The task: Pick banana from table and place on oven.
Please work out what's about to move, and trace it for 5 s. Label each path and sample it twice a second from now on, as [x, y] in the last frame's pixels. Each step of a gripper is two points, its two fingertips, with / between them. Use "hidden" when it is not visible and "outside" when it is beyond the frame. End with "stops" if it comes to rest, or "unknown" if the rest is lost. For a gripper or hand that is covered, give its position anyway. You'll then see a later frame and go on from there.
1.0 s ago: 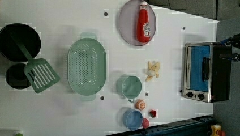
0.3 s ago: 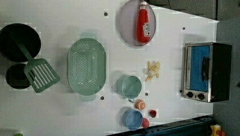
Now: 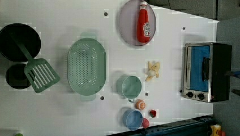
peeled toy banana: [153, 71] [153, 71] [153, 71] [153, 71] [153, 69] [158, 66] [180, 62] [215, 57] [239, 51] [235, 60] [237, 76]
black two-finger gripper: [225, 74]/[235, 87] [178, 64]/[188, 78] [160, 67]/[170, 79] [151, 70]/[159, 80] [147, 72]/[153, 79] [153, 69]/[159, 75] [174, 67]/[180, 72] [195, 67]/[202, 73] outside outside outside

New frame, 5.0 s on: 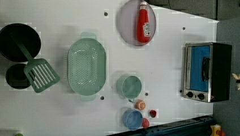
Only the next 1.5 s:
peeled toy banana: [237, 78] [233, 81] [231, 78] [231, 78]
black two-finger gripper: outside [235, 69]/[239, 80] [231, 62]/[237, 74] outside

